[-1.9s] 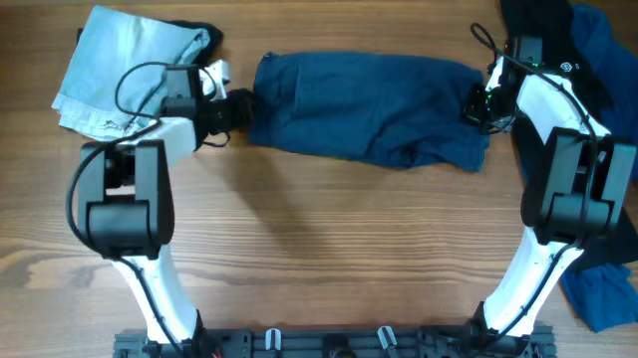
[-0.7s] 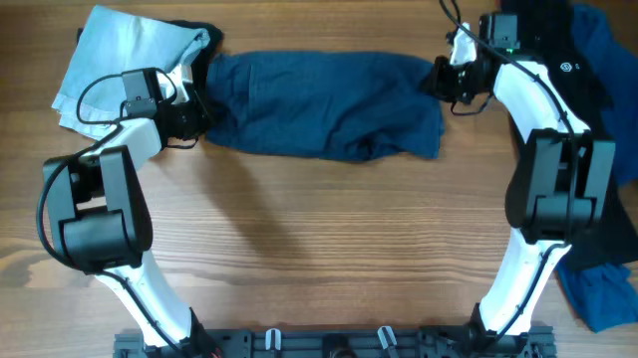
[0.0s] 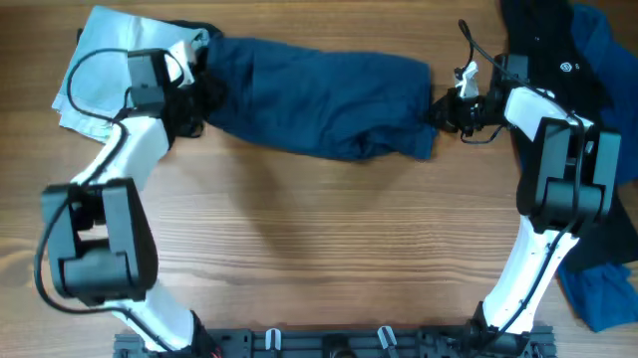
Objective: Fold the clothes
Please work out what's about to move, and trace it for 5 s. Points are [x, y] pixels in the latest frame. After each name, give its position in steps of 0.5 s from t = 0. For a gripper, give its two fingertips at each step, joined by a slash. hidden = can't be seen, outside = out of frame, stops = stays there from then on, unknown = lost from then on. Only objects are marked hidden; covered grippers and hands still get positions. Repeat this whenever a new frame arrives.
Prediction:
navy blue shorts: [321, 99] [357, 93] [377, 98] [377, 101] [377, 101] [377, 101] [379, 99] [379, 95] [378, 92] [378, 92] [341, 75]
robot's left gripper: [226, 88]/[226, 88] [339, 68]/[340, 68] [389, 90]/[391, 91] [380, 96]/[423, 109] [282, 142]/[325, 141] [296, 140]/[303, 140] [307, 117]/[315, 116] [335, 68]/[364, 73] [409, 115]/[440, 149] [395, 114]/[422, 142] [359, 94]/[360, 94]
robot's right gripper: [421, 118]/[421, 118] [405, 119]/[405, 119] [405, 119]/[405, 119] [457, 110]/[472, 125] [470, 92]/[500, 114] [469, 94]/[501, 114] [473, 92]/[505, 112] [471, 97]/[504, 119] [524, 99]/[551, 132] [527, 94]/[553, 127] [526, 93]/[551, 126]

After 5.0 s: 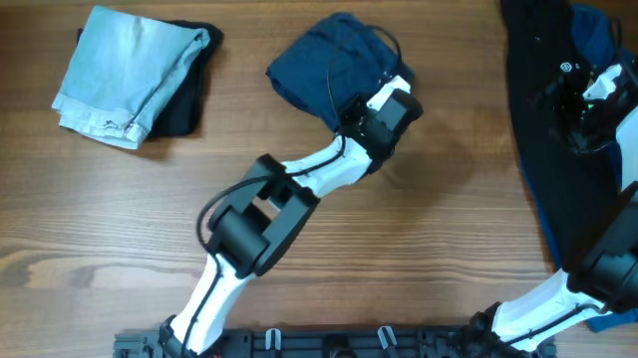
navy blue shorts: [341, 75] [279, 36] [155, 20] [159, 24] [161, 22] [159, 34] [159, 48] [158, 57] stops
robot's left gripper: [359, 94]/[360, 94] outside outside outside outside [107, 27]/[107, 28] [111, 61]/[146, 95] [175, 126]/[202, 117] [131, 14]/[174, 15] [188, 75]/[220, 72] [171, 50]/[217, 48]
robot's right gripper: [526, 93]/[551, 126] [526, 93]/[551, 126] [508, 90]/[534, 122] [480, 86]/[508, 114] [480, 85]/[509, 113] [480, 85]/[509, 113] [481, 82]/[509, 109] [482, 79]/[510, 107] [469, 81]/[499, 107] [473, 79]/[505, 102] [475, 83]/[507, 107]

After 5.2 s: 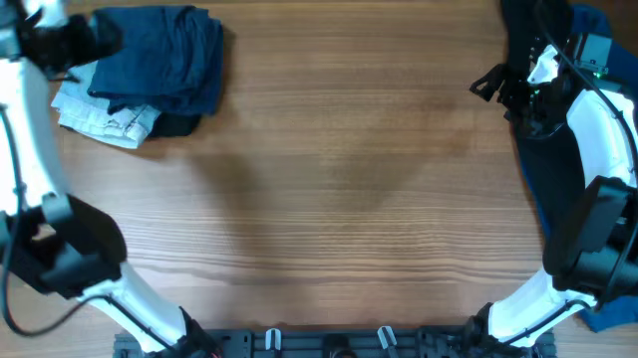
navy blue shorts: [158, 60] [160, 60] [161, 60] [144, 56] [124, 59] [114, 66] [116, 65] [123, 64] [129, 64] stops
light blue folded denim garment: [126, 76] [126, 76] [126, 76] [126, 76] [126, 76] [126, 76] [126, 76] [131, 77] [138, 79] stops
robot's left gripper: [78, 46]/[126, 31] [95, 76]/[127, 57] [135, 61]/[143, 58] [119, 52]/[120, 51] [72, 59]/[82, 55] [32, 56]/[75, 37] outside [114, 54]/[155, 43] [127, 15]/[176, 7] [69, 52]/[140, 42] [54, 81]/[132, 71]
robot's right gripper: [474, 88]/[505, 112] [471, 96]/[503, 122] [469, 94]/[500, 120] [469, 94]/[500, 120] [469, 94]/[500, 120] [469, 92]/[500, 118] [470, 83]/[506, 97] [471, 82]/[506, 97] [493, 43]/[535, 54] [576, 31]/outside [537, 104]/[610, 105]

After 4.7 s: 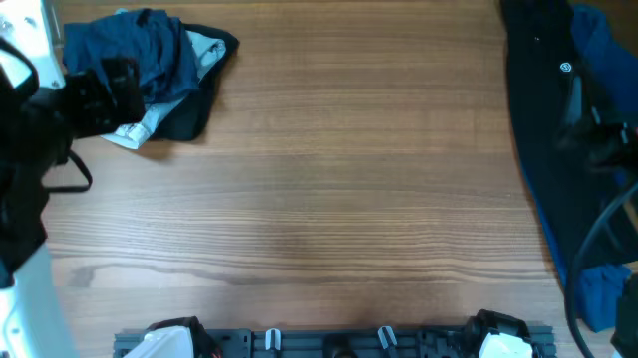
robot's left gripper: [58, 76]/[134, 66] [54, 81]/[132, 71] [44, 92]/[126, 82] [140, 153]/[201, 158] [166, 192]/[219, 195] stops
robot's right gripper: [579, 61]/outside [525, 107]/[591, 111] [493, 104]/[541, 115] [486, 93]/[530, 103] [487, 90]/[531, 100] [487, 90]/[531, 100] [487, 84]/[533, 92] [480, 86]/[557, 60] [446, 179]/[502, 166] [440, 190]/[493, 178] [440, 190]/[493, 178]

